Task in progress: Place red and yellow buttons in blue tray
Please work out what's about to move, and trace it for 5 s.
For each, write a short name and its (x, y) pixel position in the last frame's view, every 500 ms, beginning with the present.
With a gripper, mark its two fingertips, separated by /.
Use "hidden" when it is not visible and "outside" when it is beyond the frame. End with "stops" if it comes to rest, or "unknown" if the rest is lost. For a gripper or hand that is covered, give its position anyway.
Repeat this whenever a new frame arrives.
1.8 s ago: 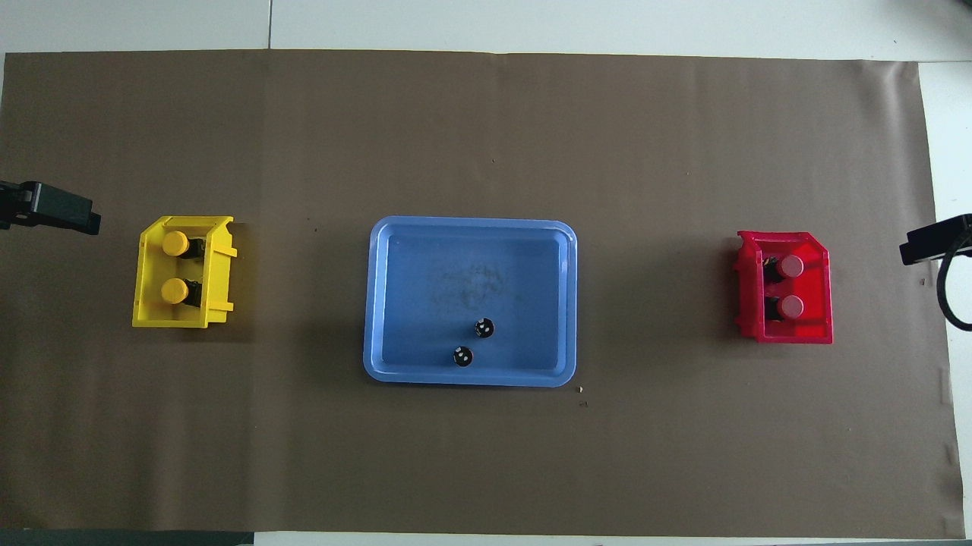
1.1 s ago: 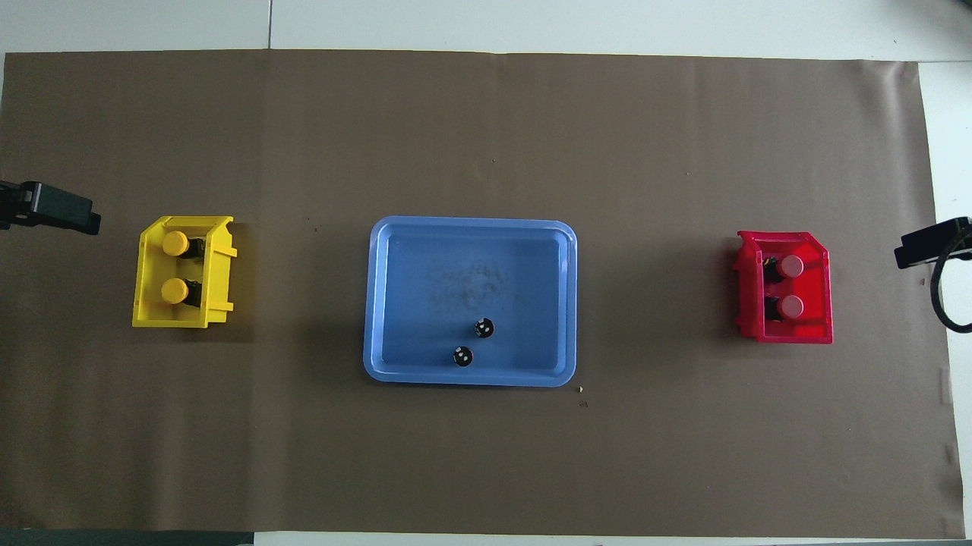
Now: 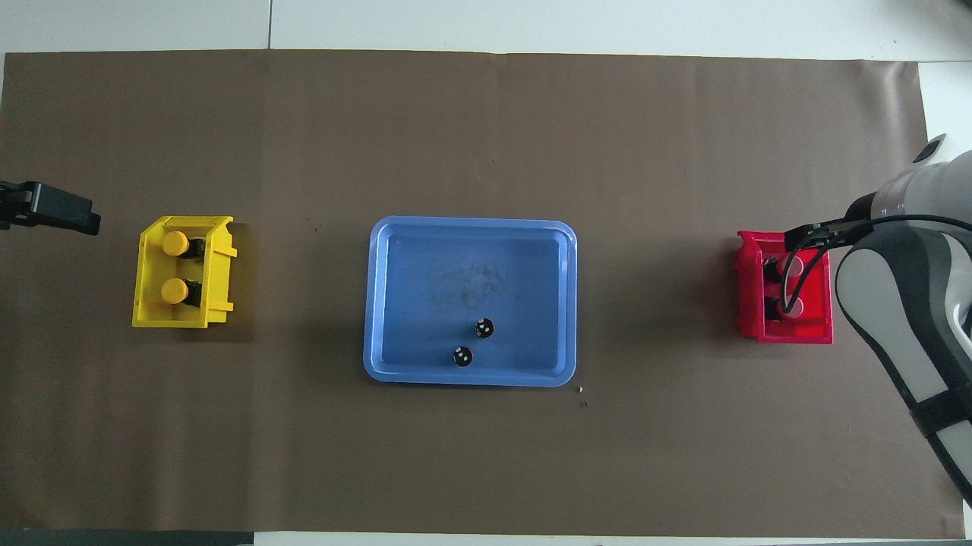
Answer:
red push button: (784, 268) (784, 268) (784, 268) (784, 268) (784, 268) (803, 255) (709, 215) hidden hidden hidden hidden
yellow push button: (182, 246) (182, 246) (182, 246) (182, 246) (182, 246) (182, 246) (182, 246) (182, 246) (182, 246) (189, 244) (223, 234)
robot's left gripper: (87, 222)/(3, 218) (87, 222)/(3, 218) (87, 222)/(3, 218) (87, 222)/(3, 218) (87, 222)/(3, 218) (88, 222)/(4, 218) (113, 227)/(35, 223) (167, 235)/(113, 233) (177, 231)/(139, 232) (188, 238)/(153, 239) (182, 237)/(157, 239)
robot's right gripper: (836, 238)/(789, 243) (818, 244)/(777, 249) (807, 257)/(767, 262) (809, 260)/(769, 265) (800, 264)/(775, 267) (835, 254)/(809, 259) (715, 196)/(684, 198) (520, 242)/(492, 240) (501, 264)/(477, 263) (511, 261)/(468, 258) (720, 200)/(654, 200)

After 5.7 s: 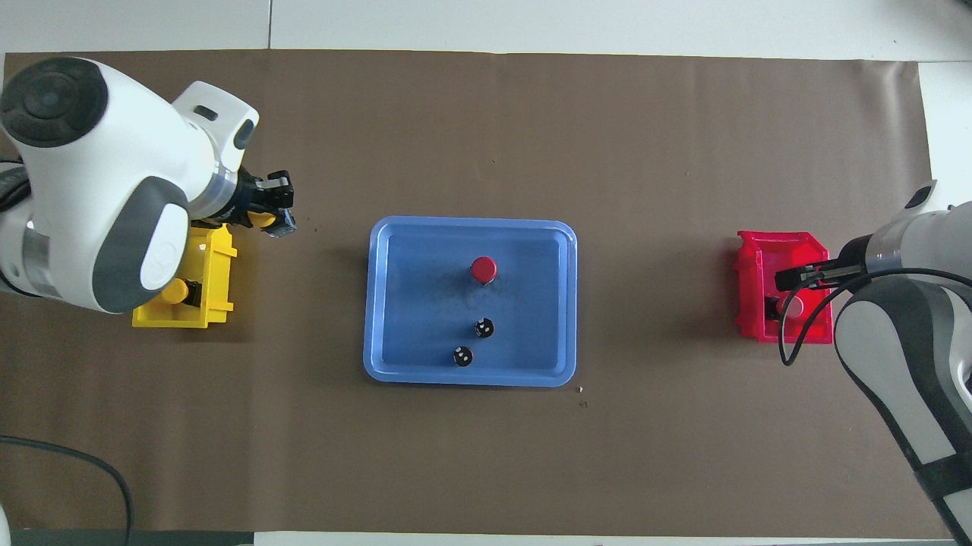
red push button: (784, 308) (784, 308) (784, 308) (784, 308) (784, 308) (797, 273) (663, 243) hidden (541, 267) stops
yellow push button: (270, 221) (351, 249) hidden (447, 273) stops
yellow push button: (181, 291) hidden hidden hidden (181, 291) (181, 291) (181, 291) (181, 291) (181, 291) (176, 282) (163, 256)
robot's left gripper: (281, 210)/(253, 219) (399, 251)/(374, 259) (452, 271)/(428, 278) (455, 259)/(418, 271) (369, 223)/(306, 232) (157, 218)/(81, 214) (166, 242)/(97, 237) (168, 263)/(120, 263) (180, 277)/(139, 278) (191, 286)/(152, 287) (169, 263)/(142, 264)
robot's right gripper: (825, 274)/(780, 281) (817, 284)/(777, 290) (809, 292)/(771, 298) (805, 296)/(769, 302) (797, 302)/(773, 306) (839, 270)/(813, 277) (670, 220)/(641, 221) (560, 243)/(534, 243) (553, 261)/(528, 261) (648, 213)/(585, 204) (938, 225)/(851, 214)

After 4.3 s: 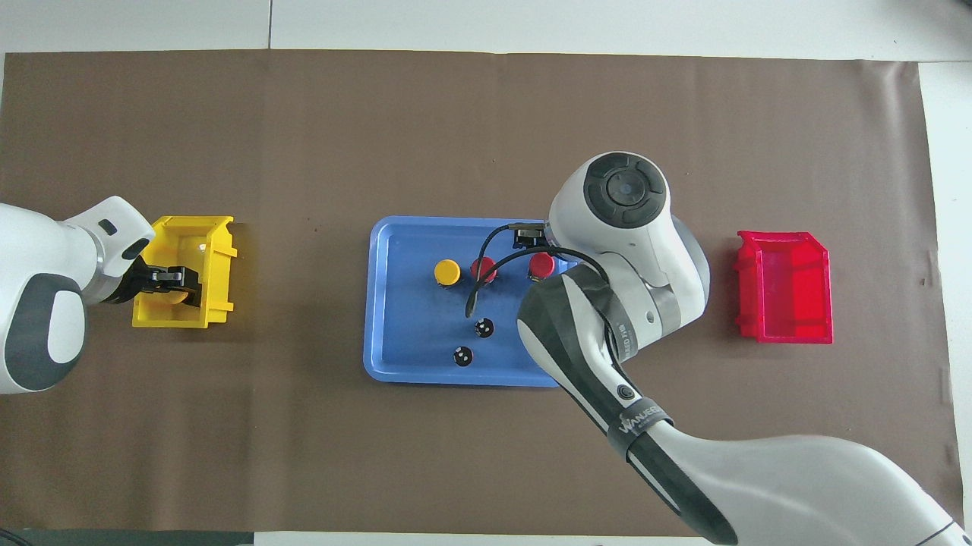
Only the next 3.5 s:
yellow push button: (181, 291) (168, 265) (218, 250) (358, 257) (401, 269) stops
robot's left gripper: (188, 283)/(148, 284) (185, 282)/(159, 283) (210, 221)/(181, 224) (374, 245)/(349, 252) (410, 263)/(387, 270) (410, 252)/(370, 264) (313, 215)/(246, 221) (192, 214)/(114, 214)
robot's right gripper: (583, 245)/(536, 242) (842, 202)/(761, 189) outside/(924, 235) outside/(920, 249) outside/(907, 249) stops

